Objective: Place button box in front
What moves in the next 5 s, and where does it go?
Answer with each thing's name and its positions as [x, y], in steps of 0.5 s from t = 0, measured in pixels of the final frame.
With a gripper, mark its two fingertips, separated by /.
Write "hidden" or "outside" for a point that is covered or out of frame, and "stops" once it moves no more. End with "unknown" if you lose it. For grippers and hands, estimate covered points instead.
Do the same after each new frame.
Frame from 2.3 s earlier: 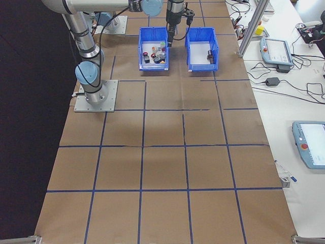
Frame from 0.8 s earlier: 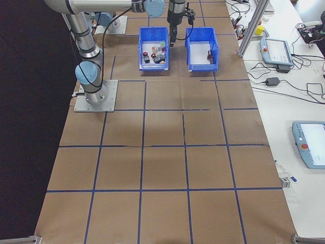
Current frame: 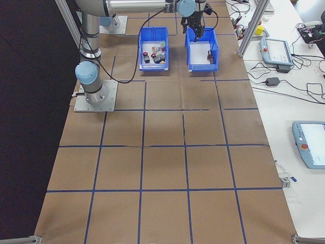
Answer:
blue bin with buttons: [153, 49] [153, 49] [153, 49] [153, 49] [153, 49] [153, 49] [153, 49] [153, 49] [155, 47] [162, 43] [177, 40]
blue bin with black part: [202, 49] [202, 49] [202, 49] [202, 49] [202, 49] [203, 48] [204, 47] [209, 50] [211, 60] [206, 77] [200, 84]
robot's left gripper: outside outside/[151, 3] [137, 14]/[147, 18] [133, 24]/[144, 26] [133, 31]/[145, 33] [134, 35]/[146, 37] [135, 41]/[145, 43] [138, 45]/[140, 45] [138, 46]/[138, 46] [146, 41]/[146, 41] [165, 31]/[165, 31]
robot's right gripper: [185, 34]/[195, 41] [189, 29]/[203, 31] [185, 27]/[197, 29] [183, 34]/[196, 35] [184, 43]/[195, 43] [188, 46]/[191, 46] [191, 42]/[192, 41] [194, 41]/[195, 41] [198, 53]/[198, 53] [191, 70]/[192, 70] [178, 78]/[179, 78]

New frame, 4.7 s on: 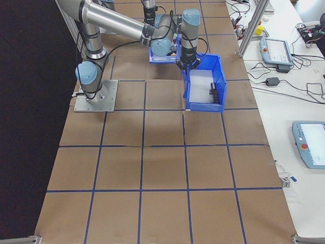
blue bin with buttons: [165, 42] [183, 39] [198, 39] [202, 43] [203, 46] [202, 48] [201, 50] stops
blue bin with black part: [205, 83] [198, 85] [193, 86] [193, 86] [192, 86] [191, 86] [188, 85] [180, 82] [172, 78] [164, 70] [158, 60]
robot's left gripper: [152, 37]/[152, 37] [171, 32]/[171, 32] [184, 39]/[184, 39] [189, 43]/[189, 43] [189, 45]/[189, 45] [182, 45]/[193, 44] [181, 42]/[193, 41] [172, 25]/[184, 26] outside/[175, 1] outside outside
robot's right gripper: [186, 74]/[187, 74] [176, 78]/[177, 78] [175, 78]/[175, 78] [174, 79]/[175, 79] [174, 79]/[175, 79] [173, 78]/[174, 78] [170, 77]/[171, 77] [163, 75]/[164, 75] [155, 71]/[156, 71] [150, 62]/[151, 62] [144, 52]/[146, 52]

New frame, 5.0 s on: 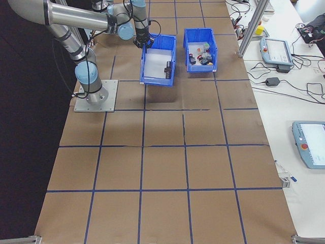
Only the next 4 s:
blue bin with black part: [158, 60] [157, 57] stops
robot's right gripper: [145, 53]/[146, 53] [143, 48]/[144, 48] [140, 48]/[147, 47] [138, 46]/[150, 45] [137, 40]/[150, 39] [146, 38]/[159, 39] [162, 38]/[173, 44] [173, 32]/[178, 41] [174, 36]/[174, 45]

